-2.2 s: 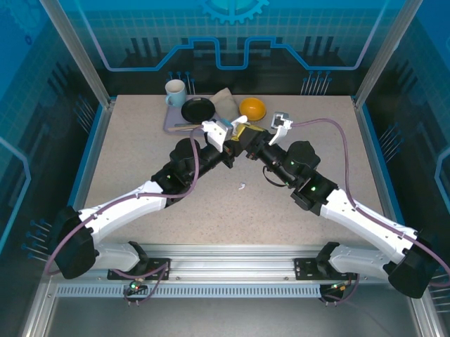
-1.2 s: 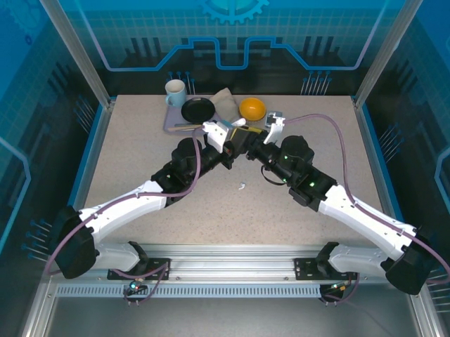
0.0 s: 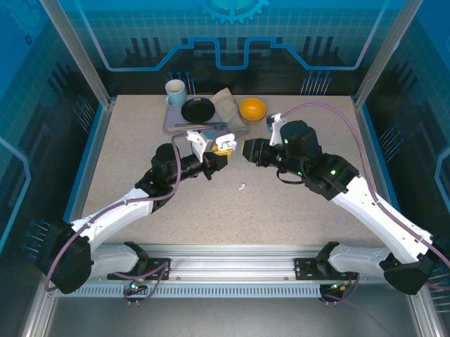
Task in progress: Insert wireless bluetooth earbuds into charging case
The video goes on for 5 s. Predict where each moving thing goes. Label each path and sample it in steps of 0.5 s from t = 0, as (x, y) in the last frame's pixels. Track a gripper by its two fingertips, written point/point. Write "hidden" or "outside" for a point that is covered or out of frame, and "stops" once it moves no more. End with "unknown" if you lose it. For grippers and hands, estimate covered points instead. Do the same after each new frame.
white charging case: (226, 143) (228, 146) (229, 149) hidden (229, 150) (226, 148) (213, 145) (199, 142) stops
white earbud: (223, 146) (224, 149) (225, 152) hidden (225, 152) (222, 152) (210, 149) (197, 147) stops
robot's left gripper: (228, 144)/(231, 147) (232, 150)/(234, 154) (232, 151)/(235, 155) (233, 152)/(235, 155) (233, 153)/(235, 156) (232, 152)/(235, 155) (211, 145)/(215, 148) (199, 141)/(203, 144) stops
robot's right gripper: (246, 140)/(254, 141) (237, 154)/(237, 154) (232, 150)/(232, 150) (228, 149)/(228, 149) (225, 144)/(225, 144) (234, 143)/(234, 143) (245, 166)/(266, 168) (233, 172)/(253, 175) (237, 180)/(256, 182) (241, 184)/(260, 185) (243, 183)/(262, 185)

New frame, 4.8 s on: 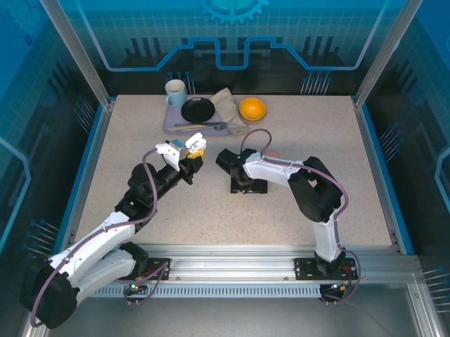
white earbud: hidden hidden (242, 186) (242, 186) (243, 187) (243, 187) (243, 187) (243, 187) (243, 187) (245, 191) (249, 194)
robot's right gripper: (243, 185)/(262, 186) (241, 179)/(260, 181) (239, 177)/(252, 179) (240, 177)/(251, 179) (241, 179)/(251, 180) (241, 179)/(249, 180) (242, 179)/(247, 180) (241, 180)/(249, 181) (242, 180)/(247, 181) (245, 182)/(249, 182) (247, 178)/(253, 179)

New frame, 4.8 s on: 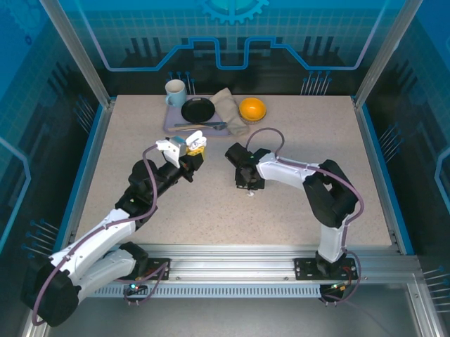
white earbud: (250, 193) (248, 197) (248, 197) (246, 195) (243, 192) (239, 187) (239, 187) (238, 189) (236, 194) hidden hidden
robot's right gripper: (247, 181)/(252, 181) (247, 182)/(260, 185) (246, 188)/(259, 194) (243, 190)/(255, 197) (237, 183)/(249, 189) (237, 179)/(249, 185) (240, 177)/(253, 182) (239, 180)/(252, 185) (235, 187)/(248, 190) (245, 191)/(259, 195) (242, 192)/(254, 190)

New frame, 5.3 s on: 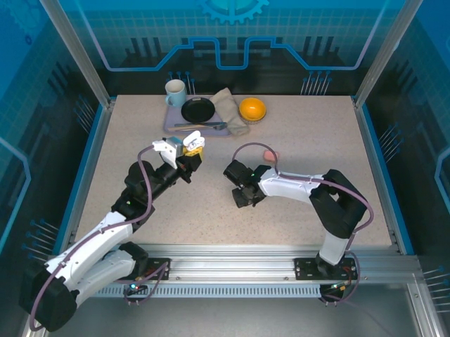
robot's right gripper: (242, 196)/(252, 193) (238, 193)/(248, 191) (234, 184)/(245, 182) (230, 187)/(239, 185) (225, 189)/(234, 186) (240, 197)/(248, 196) (250, 199)/(263, 200) (253, 205)/(263, 208) (252, 204)/(261, 208) (253, 203)/(257, 205) (249, 185)/(255, 189)

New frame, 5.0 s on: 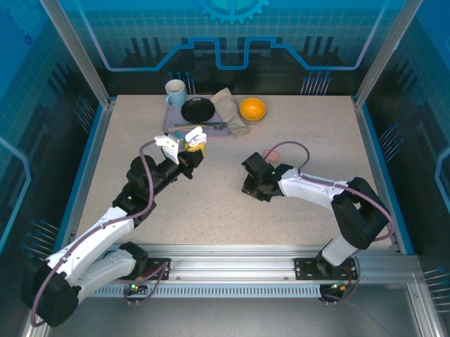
robot's right gripper: (249, 186)/(255, 189) (251, 177)/(259, 181) (253, 187)/(262, 191) (237, 179)/(246, 182) (248, 188)/(262, 193) (244, 186)/(257, 190) (236, 179)/(249, 183) (245, 185)/(258, 189) (244, 185)/(256, 189) (245, 186)/(253, 189) (246, 187)/(252, 189)

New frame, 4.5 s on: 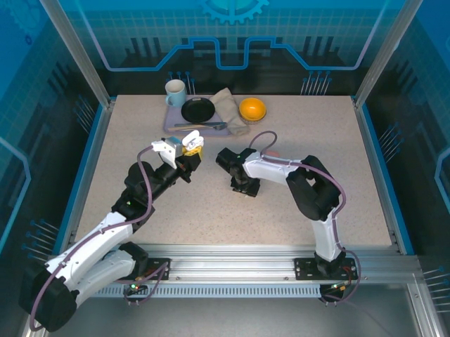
white charging case: (193, 141) (195, 142) (197, 143) (201, 145) (217, 150) (227, 148) (230, 145) (230, 145) (231, 146) (231, 149) (232, 152)
white earbud: (245, 193) hidden hidden hidden hidden hidden hidden hidden (237, 145) (237, 150) (237, 154)
white earbud: (191, 146) (193, 147) (195, 147) (199, 149) (213, 153) (222, 150) (225, 148) (226, 148) (226, 149) (227, 152) (227, 154)
robot's left gripper: (194, 141)/(198, 143) (194, 141)/(198, 143) (195, 142)/(200, 144) (203, 146)/(206, 148) (219, 153)/(222, 156) (231, 148)/(233, 152) (232, 147)/(235, 150) (233, 145)/(235, 148) (234, 148)/(236, 151) (234, 148)/(236, 152) (234, 153)/(236, 157)
robot's right gripper: (245, 186)/(253, 189) (246, 187)/(252, 189) (256, 188)/(261, 190) (262, 165)/(267, 166) (262, 132)/(267, 133) (248, 125)/(253, 124) (246, 126)/(250, 124) (244, 129)/(247, 127) (245, 134)/(247, 133) (249, 134)/(253, 132) (256, 130)/(271, 129)

